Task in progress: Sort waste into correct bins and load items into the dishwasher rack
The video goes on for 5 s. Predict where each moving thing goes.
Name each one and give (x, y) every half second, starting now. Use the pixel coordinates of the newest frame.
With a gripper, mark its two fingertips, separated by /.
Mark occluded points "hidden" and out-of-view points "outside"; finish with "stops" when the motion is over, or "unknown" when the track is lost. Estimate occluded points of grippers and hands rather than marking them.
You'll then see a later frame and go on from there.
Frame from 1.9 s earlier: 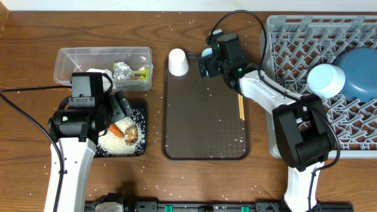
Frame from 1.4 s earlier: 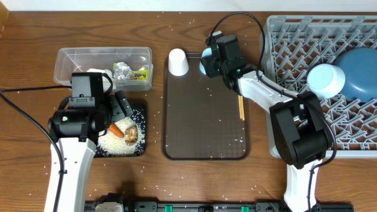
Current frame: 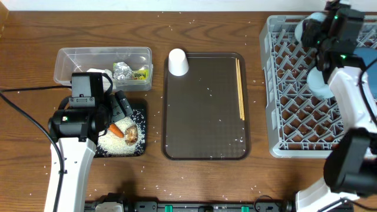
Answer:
light blue cup: (310, 27) (299, 47) stops
pale pink cup: (178, 62) (178, 62) (178, 62) (178, 62) (178, 62) (178, 63) (177, 64) (220, 42) (262, 20) (330, 21) (338, 40)
right gripper: (305, 34)/(322, 25) (292, 42)/(320, 41) (227, 33)/(257, 29) (178, 58)/(206, 48) (169, 69)/(193, 54) (168, 73)/(188, 58) (171, 72)/(186, 59) (215, 50)/(230, 38) (259, 28)/(274, 17) (325, 28)/(339, 15) (334, 40)/(349, 39)

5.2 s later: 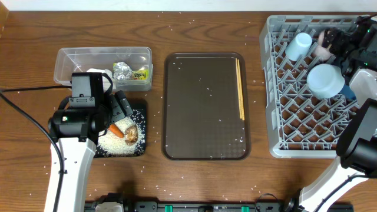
wooden chopstick: (239, 88) (239, 88) (239, 88) (239, 88) (239, 88) (239, 88) (239, 88) (239, 88) (236, 88) (229, 87) (225, 85)
right gripper: (325, 41)/(340, 49) (329, 30)/(348, 34) (242, 57)/(272, 55) (214, 71)/(246, 70) (212, 84)/(242, 83) (210, 86)/(240, 85) (211, 86)/(240, 85) (210, 87)/(240, 86) (211, 88)/(237, 87) (217, 88)/(231, 87) (222, 86)/(227, 85)

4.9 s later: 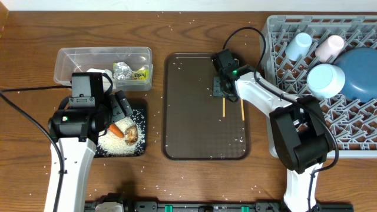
wooden chopstick: (224, 87) (228, 76) (261, 60) (280, 64) hidden hidden hidden hidden hidden hidden hidden
wooden chopstick: (241, 90) (241, 90) (241, 90) (241, 90) (241, 90) (241, 90) (241, 90) (237, 90) (240, 84) (265, 67) (289, 49)
right gripper: (221, 87)/(226, 87) (226, 80)/(231, 79) (259, 68)/(264, 67) (279, 61)/(289, 60) (268, 61)/(295, 60) (242, 74)/(266, 73) (224, 84)/(245, 83) (224, 86)/(239, 85) (237, 80)/(242, 80) (262, 65)/(267, 65) (286, 51)/(292, 51)

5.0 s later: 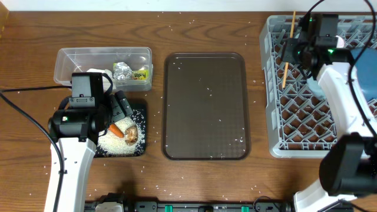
right gripper: (286, 51)/(292, 51) (280, 60)/(296, 61) (273, 69)/(301, 71) (274, 107)/(307, 112) (279, 126)/(313, 135) (280, 129)/(315, 139) (280, 131)/(315, 140) (279, 131)/(313, 137) (274, 124)/(308, 126) (275, 118)/(310, 119) (276, 117)/(312, 117)

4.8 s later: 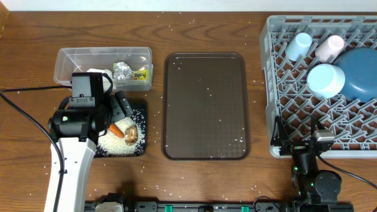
left gripper: (88, 122)/(127, 112) (88, 122)/(127, 112) (88, 122)/(127, 112) (88, 122)/(127, 112) (87, 124)/(126, 113) (86, 134)/(124, 123) (90, 148)/(128, 136) (97, 142)/(136, 132) (107, 124)/(148, 120) (101, 125)/(142, 119) (95, 124)/(136, 118)

